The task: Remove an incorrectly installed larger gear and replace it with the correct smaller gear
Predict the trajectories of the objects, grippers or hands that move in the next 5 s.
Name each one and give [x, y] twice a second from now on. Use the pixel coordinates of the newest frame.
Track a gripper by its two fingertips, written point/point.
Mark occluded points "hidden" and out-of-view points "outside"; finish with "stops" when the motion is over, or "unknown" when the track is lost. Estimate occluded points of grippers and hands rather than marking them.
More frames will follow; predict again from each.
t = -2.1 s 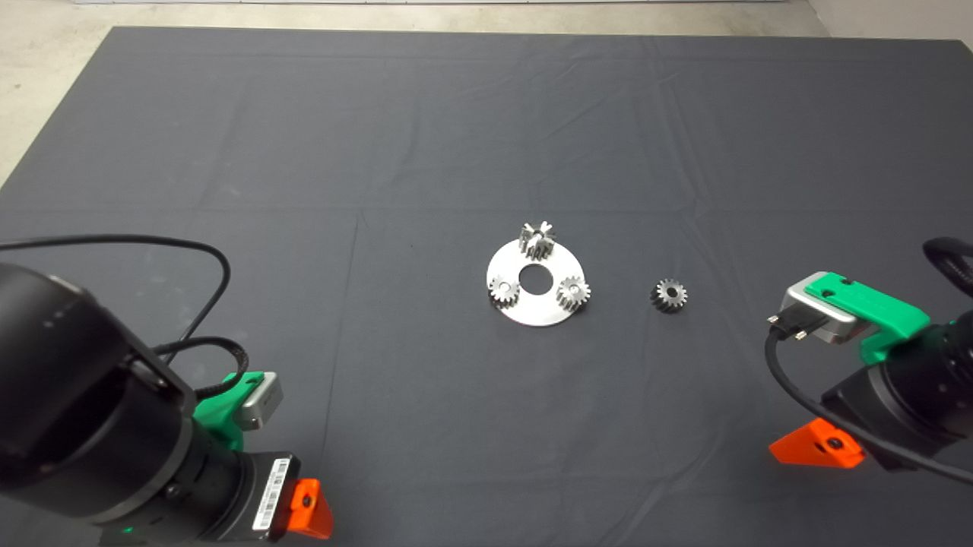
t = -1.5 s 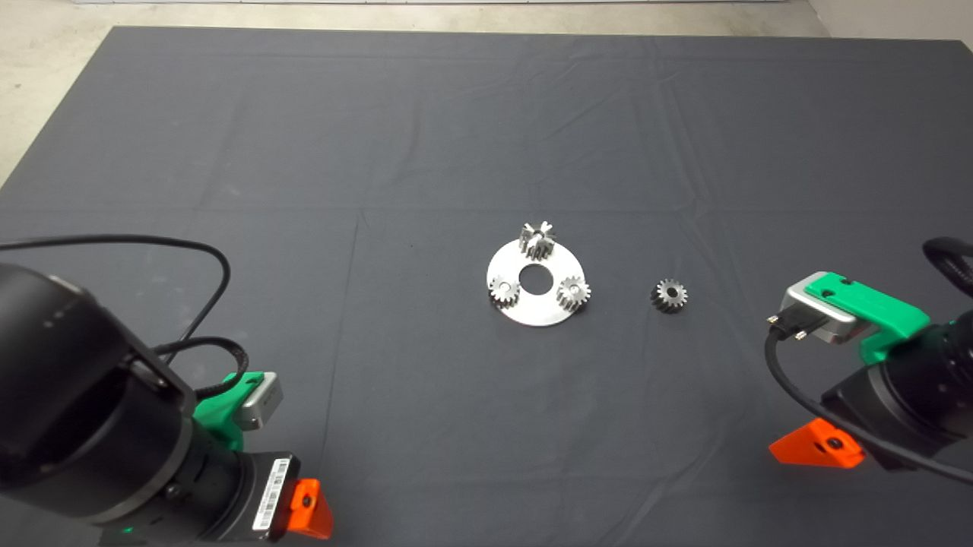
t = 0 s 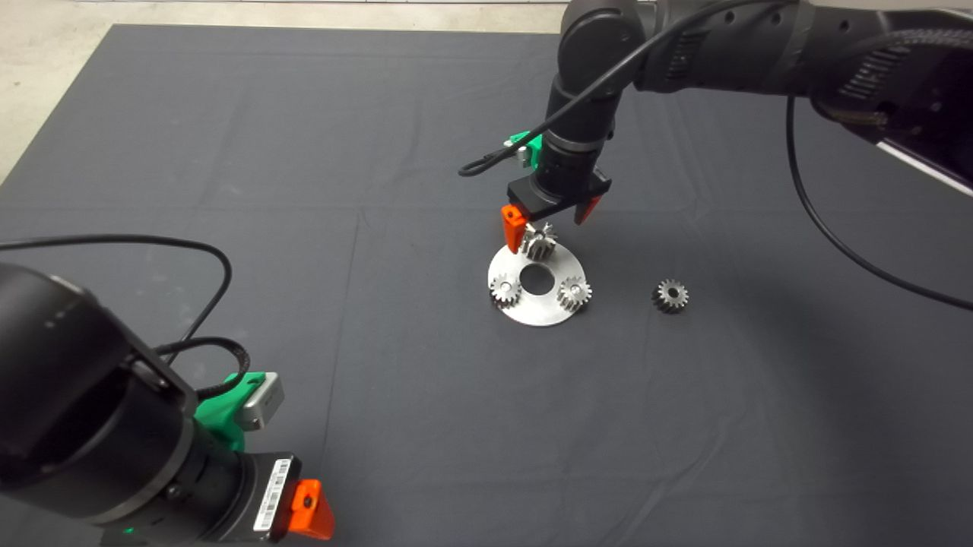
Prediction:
robot's right gripper: [520, 247]/[578, 223] [513, 258]/[569, 234] [515, 247]/[570, 222] [521, 237]/[576, 213] [525, 255]/[579, 233] [516, 263]/[569, 243] [509, 260]/[561, 240] [514, 253]/[561, 233] stops

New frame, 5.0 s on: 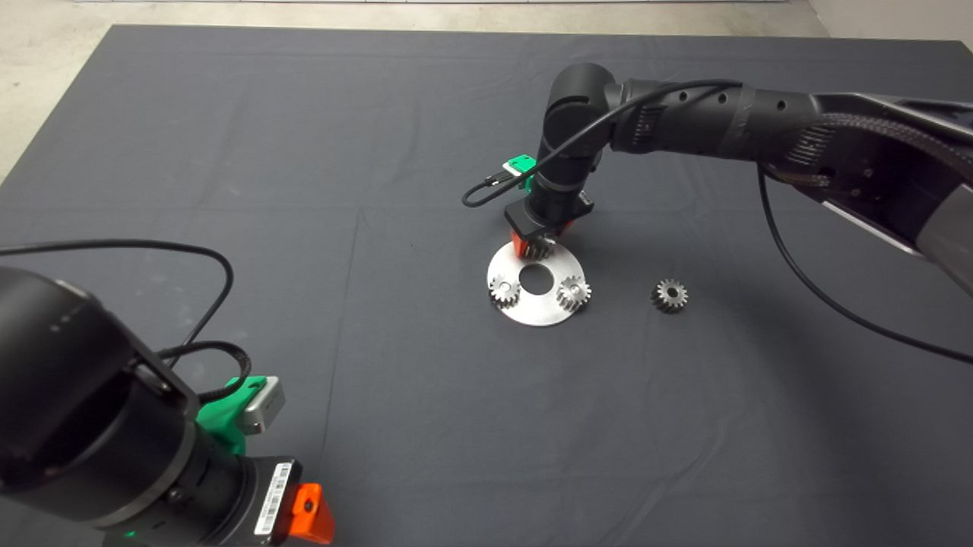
larger metal gear: [537, 240] [537, 240] [537, 240] [537, 239] [538, 236] [542, 216] [556, 193] [625, 187] [651, 202] [663, 219] [664, 225]
robot's right gripper: [521, 250]/[554, 235] [522, 249]/[551, 237] [523, 249]/[549, 237] [523, 249]/[549, 238] [523, 247]/[548, 235] [528, 225]/[554, 212] [540, 199]/[567, 184] [616, 193]/[644, 181] [639, 204]/[667, 193] [646, 226]/[674, 216] [652, 229]/[680, 220]

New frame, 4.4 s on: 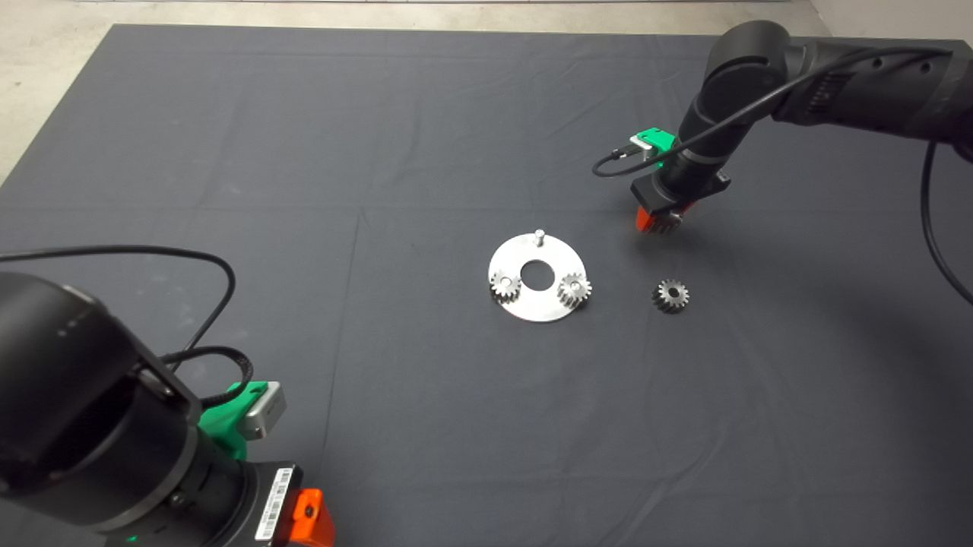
larger metal gear: [663, 217] [664, 224] [665, 230] [666, 236] [667, 239] [666, 239] [664, 240] [664, 242] stops
robot's right gripper: [648, 225]/[675, 215] [651, 227]/[678, 217] [652, 235]/[680, 227] [652, 242]/[679, 234] [652, 245]/[680, 238] [652, 246]/[680, 238] [650, 248]/[677, 240] [649, 248]/[677, 240] [647, 248]/[681, 238] [647, 212]/[688, 199] [667, 241]/[714, 218]

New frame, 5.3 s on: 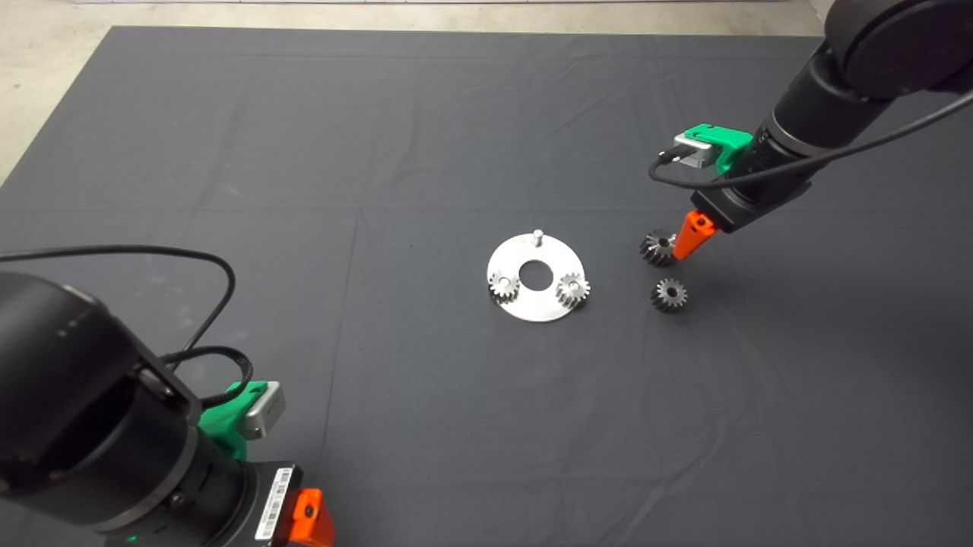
robot's right gripper: [684, 254]/[733, 228] [680, 293]/[732, 265] [674, 326]/[723, 297] [668, 323]/[717, 293] [665, 318]/[714, 287] [661, 322]/[710, 290] [651, 318]/[698, 287] [651, 312]/[694, 285] [655, 308]/[695, 284] [661, 302]/[697, 282] [663, 301]/[694, 284]

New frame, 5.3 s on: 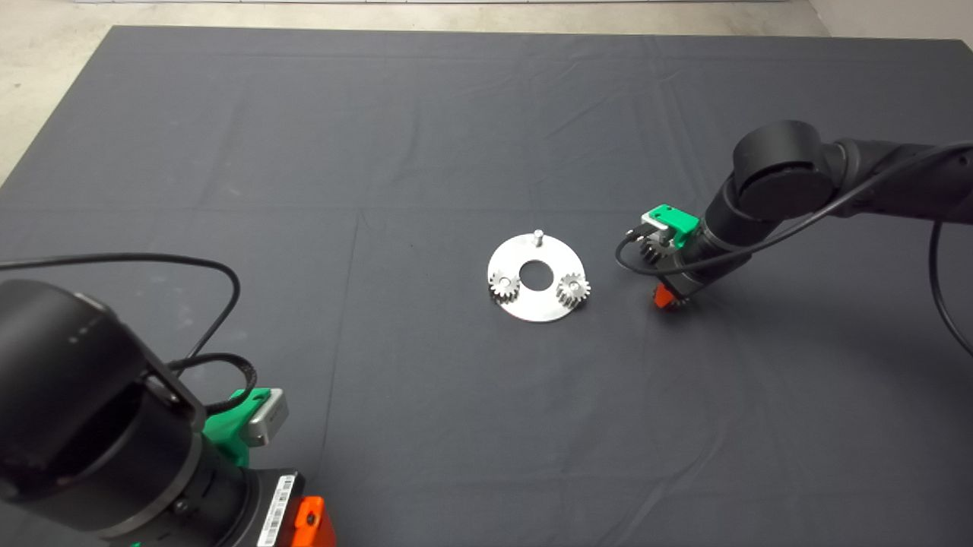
smaller metal gear: [672, 293] [671, 293] [672, 293] [671, 293] [671, 292] [659, 280] [638, 263] [564, 230] [540, 216] stops
robot's right gripper: [664, 300]/[692, 285] [664, 303]/[689, 289] [666, 303]/[691, 289] [665, 298]/[690, 285] [665, 299]/[687, 287] [666, 299]/[686, 287] [642, 276]/[663, 263] [576, 240]/[597, 227] [525, 222]/[547, 211] [523, 219]/[545, 209] [525, 229]/[547, 220]

